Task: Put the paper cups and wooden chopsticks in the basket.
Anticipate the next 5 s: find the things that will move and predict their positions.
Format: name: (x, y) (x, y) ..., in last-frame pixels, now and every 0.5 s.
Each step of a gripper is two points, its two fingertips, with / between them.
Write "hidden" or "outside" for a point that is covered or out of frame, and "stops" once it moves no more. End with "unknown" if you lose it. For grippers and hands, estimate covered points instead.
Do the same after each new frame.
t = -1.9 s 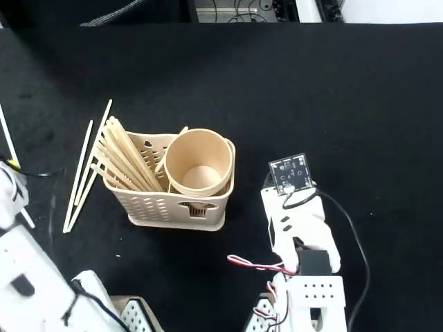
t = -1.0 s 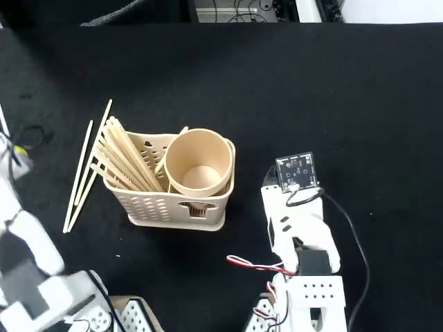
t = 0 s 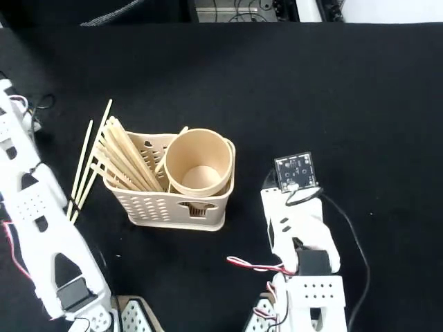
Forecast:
wooden chopstick: hidden (1, 128) hidden hidden hidden hidden hidden hidden (0, 188) (0, 188) (1, 183)
wooden chopstick: hidden hidden hidden hidden hidden hidden (4, 179) (1, 184) (0, 190) (0, 188) (1, 183)

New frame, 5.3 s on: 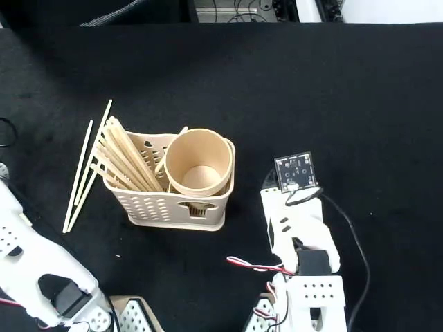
wooden chopstick: (1, 183) hidden hidden hidden hidden hidden (52, 118) (105, 124) (147, 154) stops
wooden chopstick: (1, 183) (0, 185) (0, 187) (0, 188) hidden hidden (51, 116) (103, 124) (138, 155) stops
left gripper: outside outside outside outside outside (0, 115)/(2, 111) (64, 122)/(74, 116) (105, 130)/(114, 125) (47, 145)/(93, 135) (3, 121)/(40, 107) (50, 135)/(83, 125)

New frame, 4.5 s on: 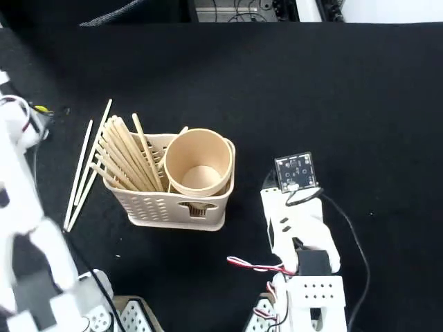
wooden chopstick: (93, 152) (93, 154) hidden hidden (86, 156) (86, 156) (86, 156) (86, 156) (86, 156) (86, 164) hidden
wooden chopstick: (78, 176) (78, 176) hidden hidden (81, 179) (80, 179) (80, 179) (80, 179) (80, 179) (85, 177) (95, 191)
wooden chopstick: (91, 180) (91, 180) (93, 176) (95, 173) hidden (97, 169) (101, 168) (103, 167) (103, 167) (97, 170) (124, 170)
left gripper: (3, 121)/(40, 107) (50, 135)/(83, 125) (73, 139)/(94, 134) (75, 132)/(84, 130) (54, 112)/(62, 109) (12, 83)/(21, 79) (17, 115)/(24, 112) (28, 133)/(47, 126) (63, 134)/(93, 124) (74, 135)/(95, 128) (71, 129)/(82, 126)

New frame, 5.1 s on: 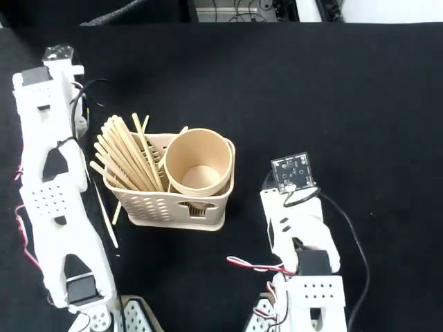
wooden chopstick: hidden hidden hidden (49, 125) (51, 109) (84, 121) (124, 149) (130, 158) stops
left gripper: (71, 127)/(79, 125) (73, 133)/(82, 131) (49, 108)/(56, 105) (31, 88)/(38, 86) (40, 95)/(49, 91) (80, 122)/(90, 120) (87, 141)/(112, 136) (58, 145)/(91, 134) (54, 143)/(85, 132) (50, 141)/(79, 131) (60, 145)/(78, 138)

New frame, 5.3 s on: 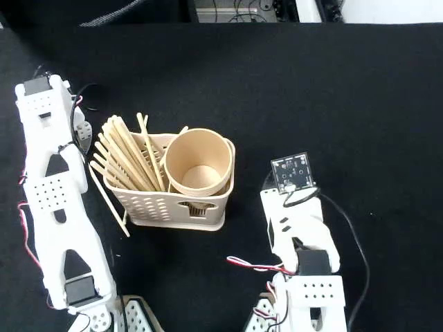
wooden chopstick: (152, 154) (152, 154) (152, 154) (152, 154) (152, 154) (169, 155) (169, 155) (183, 161) (187, 160) stops
wooden chopstick: (138, 155) (138, 155) (138, 155) (138, 155) (138, 155) (138, 155) (138, 155) (153, 160) (156, 160) (158, 159) (169, 158)
wooden chopstick: (130, 158) (130, 158) (130, 158) (130, 158) (130, 158) (130, 158) (130, 158) (144, 163) (146, 163) stops
wooden chopstick: (100, 187) (84, 181) (44, 151) (56, 126) (109, 143) (138, 154) (141, 154) (156, 159) (161, 158) stops
beige plastic basket: (170, 181) (170, 181) (170, 181) (170, 181) (170, 181) (170, 181) (170, 181) (185, 186) (189, 186) stops
stacked brown paper cups: (199, 163) (199, 163) (199, 163) (199, 163) (199, 163) (199, 163) (199, 163) (214, 169) (218, 168) stops
left gripper: (72, 149)/(79, 147) (48, 148)/(55, 145) (17, 137)/(20, 134) (23, 122)/(30, 118) (71, 123)/(88, 119) (75, 138)/(127, 137) (17, 124)/(59, 113) (87, 143)/(115, 139) (95, 158)/(117, 155) (99, 159)/(116, 157) (111, 156)/(128, 155)

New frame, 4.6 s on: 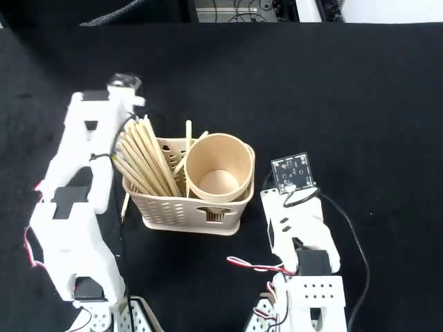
wooden chopstick: (158, 159) (172, 158) (177, 157) stops
wooden chopstick: (133, 169) (133, 169) (126, 168) (102, 154) (58, 121) (38, 136) (110, 148) (142, 154) (147, 157) stops
left gripper: (100, 159)/(117, 157) (114, 155)/(131, 155) (118, 151)/(130, 151) (98, 138)/(106, 137) (52, 113)/(60, 109) (24, 130)/(35, 125) (102, 145)/(120, 144) (112, 165)/(129, 165) (78, 188)/(88, 187) (71, 197)/(79, 196) (82, 198)/(90, 197)
right gripper: (275, 175)/(282, 174) (275, 175)/(282, 174) (275, 175)/(282, 174) (275, 175)/(282, 174) (275, 175)/(282, 174) (275, 175)/(282, 174) (275, 175)/(282, 174) (273, 177)/(279, 175) (269, 181)/(276, 179) (270, 186)/(277, 184) (274, 192)/(281, 190)

